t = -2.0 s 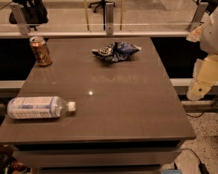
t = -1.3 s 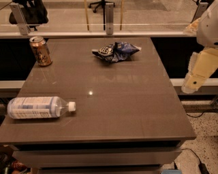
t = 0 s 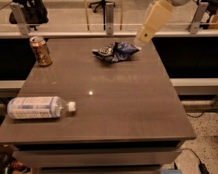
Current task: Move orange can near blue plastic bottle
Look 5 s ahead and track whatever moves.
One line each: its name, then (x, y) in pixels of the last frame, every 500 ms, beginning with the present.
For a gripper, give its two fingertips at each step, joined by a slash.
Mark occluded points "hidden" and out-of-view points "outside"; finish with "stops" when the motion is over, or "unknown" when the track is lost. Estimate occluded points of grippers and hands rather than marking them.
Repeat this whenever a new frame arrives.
robot gripper: (138, 44)/(149, 0) (115, 35)/(129, 0) (95, 29)/(111, 0) (74, 34)/(90, 0) (72, 40)/(88, 0) (63, 53)/(79, 12) (55, 66)/(71, 24) (52, 71)/(68, 33) (50, 70)/(65, 36) (48, 69)/(63, 37) (45, 69)/(61, 38)

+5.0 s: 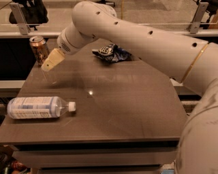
orange can: (41, 51) (41, 51) (41, 51) (41, 51) (41, 51) (41, 51) (41, 51) (37, 53) (36, 53) stops
robot gripper: (45, 69)/(61, 38) (41, 68)/(57, 38) (38, 67)/(53, 39) (35, 67)/(50, 39) (32, 66)/(47, 40) (28, 66)/(44, 41) (28, 64)/(41, 42) (30, 59)/(38, 46) (30, 58)/(37, 48) (31, 58)/(37, 49) (32, 59)/(38, 49)

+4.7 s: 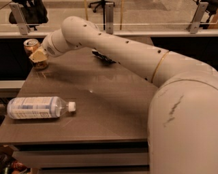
orange can: (36, 54) (36, 55) (37, 57) (38, 59) (38, 61) (38, 65) (37, 69) (37, 73) (36, 76) (35, 78) (35, 79)
robot gripper: (31, 59)/(37, 49) (32, 60)/(38, 49) (33, 62)/(40, 50) (35, 65)/(41, 51) (37, 68)/(42, 52) (37, 72)/(42, 55) (38, 76)/(41, 57) (38, 80)/(40, 61) (37, 83)/(39, 63) (37, 85)/(38, 65) (38, 86)/(37, 66)

